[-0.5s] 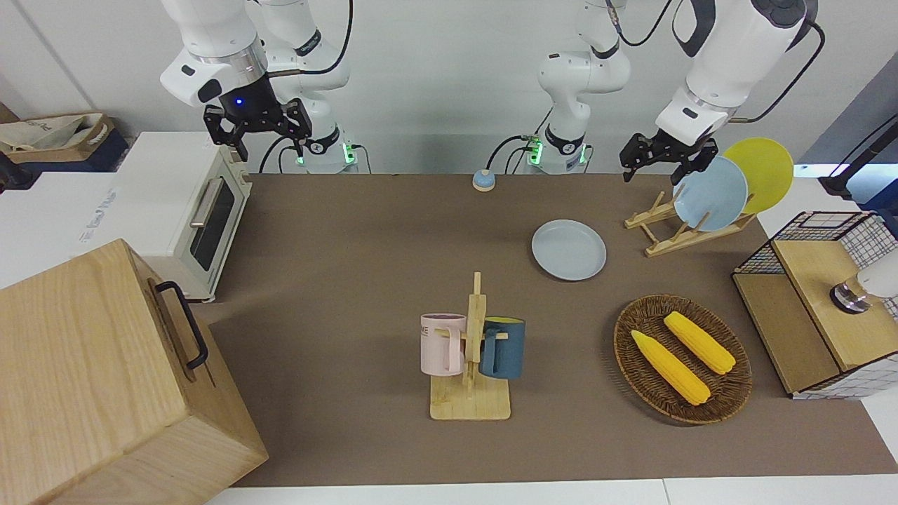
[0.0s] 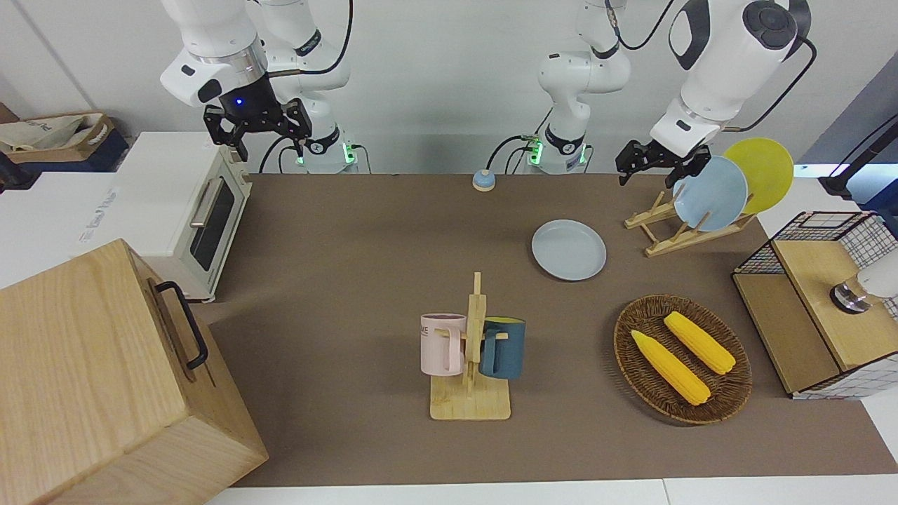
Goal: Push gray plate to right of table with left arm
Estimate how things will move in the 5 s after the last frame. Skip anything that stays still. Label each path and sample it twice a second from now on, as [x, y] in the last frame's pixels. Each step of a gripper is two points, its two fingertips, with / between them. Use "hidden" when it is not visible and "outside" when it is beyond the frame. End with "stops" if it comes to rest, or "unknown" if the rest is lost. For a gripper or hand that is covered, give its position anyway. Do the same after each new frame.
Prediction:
gray plate: [568, 250] [568, 250] [568, 250] [568, 250] [568, 250] [568, 250] [568, 250] [568, 249] [567, 247] [550, 246] [492, 252]
robot's left gripper: [623, 182]/[666, 184] [620, 189]/[661, 191] [613, 208]/[651, 209] [604, 224]/[640, 225] [592, 235]/[626, 236] [586, 237]/[619, 237] [585, 241]/[617, 241] [593, 245]/[605, 245] [598, 246]/[601, 246] [581, 247]/[583, 247] [525, 253]/[527, 253]

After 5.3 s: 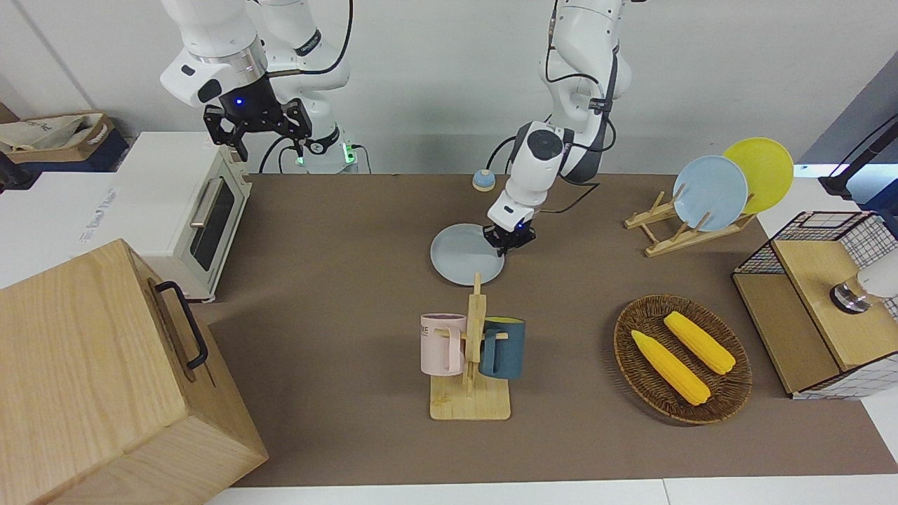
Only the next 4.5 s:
gray plate: [467, 254] [428, 255] [395, 256] [375, 256] stops
robot's left gripper: [499, 255]/[501, 255] [457, 255]/[459, 255] [427, 255]/[429, 255] [408, 254]/[410, 254] [404, 254]/[407, 254] [394, 254]/[423, 253] [416, 251]/[450, 250] [455, 236]/[492, 235] [533, 216]/[572, 215] [593, 202]/[634, 200]

